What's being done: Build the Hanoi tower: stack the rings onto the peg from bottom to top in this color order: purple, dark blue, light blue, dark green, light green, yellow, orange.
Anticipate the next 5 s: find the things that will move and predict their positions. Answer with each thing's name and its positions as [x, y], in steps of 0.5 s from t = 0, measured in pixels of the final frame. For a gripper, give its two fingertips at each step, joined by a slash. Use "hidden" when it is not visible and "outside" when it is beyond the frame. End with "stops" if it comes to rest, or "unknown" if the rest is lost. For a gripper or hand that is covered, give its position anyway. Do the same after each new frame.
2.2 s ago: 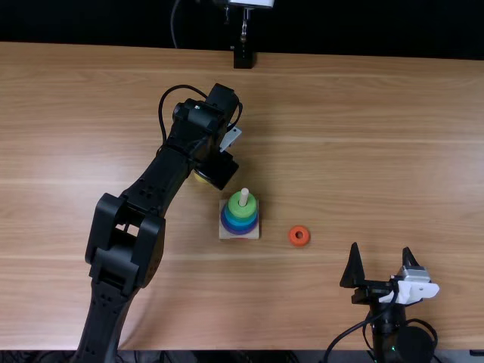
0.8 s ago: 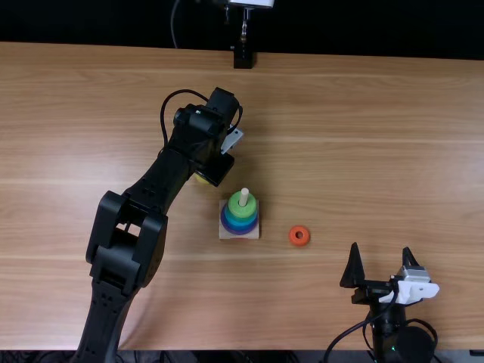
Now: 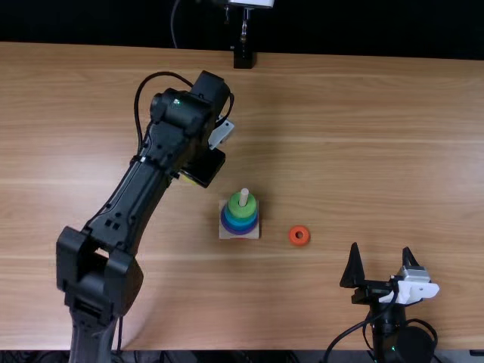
yellow ring: [193, 171] [210, 183] [230, 188] [236, 188] [240, 186] [242, 187] [246, 190] [245, 194] [247, 199] [247, 205] [247, 205]
robot's left gripper: [185, 165]/[206, 178] [202, 175]/[224, 189] [221, 177]/[244, 192] [228, 175]/[250, 190] [234, 173]/[257, 189] [234, 174]/[257, 190] [237, 177]/[260, 192] [239, 185]/[262, 200] [239, 191]/[262, 206] [228, 176]/[265, 197] [176, 108]/[227, 125]

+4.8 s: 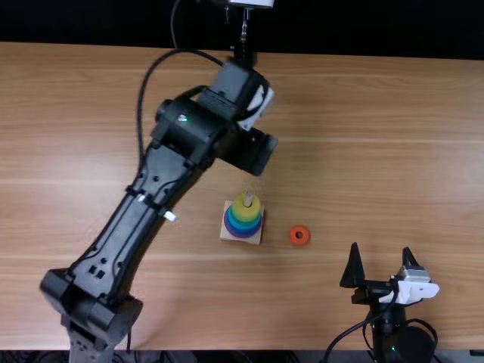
robot's left gripper: [219, 128]/[263, 149] [110, 118]/[166, 130] [82, 213]/[136, 221] [78, 234]/[130, 239] [78, 240]/[129, 244] stops
robot's right gripper: [355, 243]/[404, 246] [355, 243]/[404, 246] [355, 243]/[404, 246] [355, 243]/[404, 246] [355, 243]/[404, 246] [355, 243]/[404, 246] [355, 243]/[404, 246] [389, 237]/[447, 241] [381, 188]/[443, 188] [291, 199]/[338, 184] [283, 222]/[323, 206]

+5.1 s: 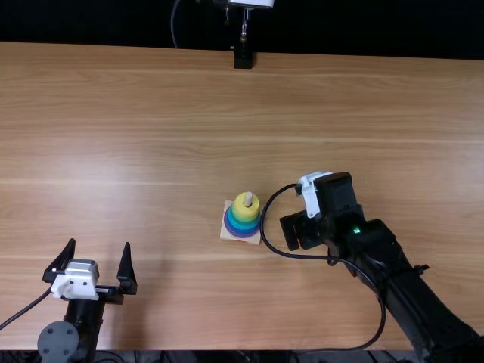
robot's right gripper: [283, 223]/[323, 207] [282, 230]/[320, 213] [282, 235]/[320, 216] [280, 242]/[316, 222] [289, 237]/[305, 226] [293, 231]/[311, 221] [297, 212]/[316, 202] [276, 192]/[295, 179] [250, 196]/[270, 182] [240, 200]/[259, 185] [236, 198]/[255, 184]

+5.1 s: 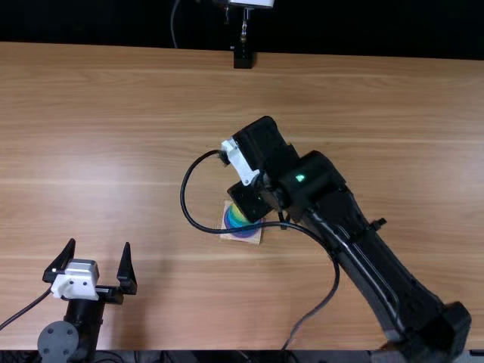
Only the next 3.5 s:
robot's right gripper: [235, 199]/[253, 185] [231, 203]/[254, 185] [210, 162]/[246, 136] [280, 106]/[338, 90] [378, 153]/[441, 152] [366, 228]/[423, 229] [356, 243]/[408, 243] [355, 244]/[408, 244]

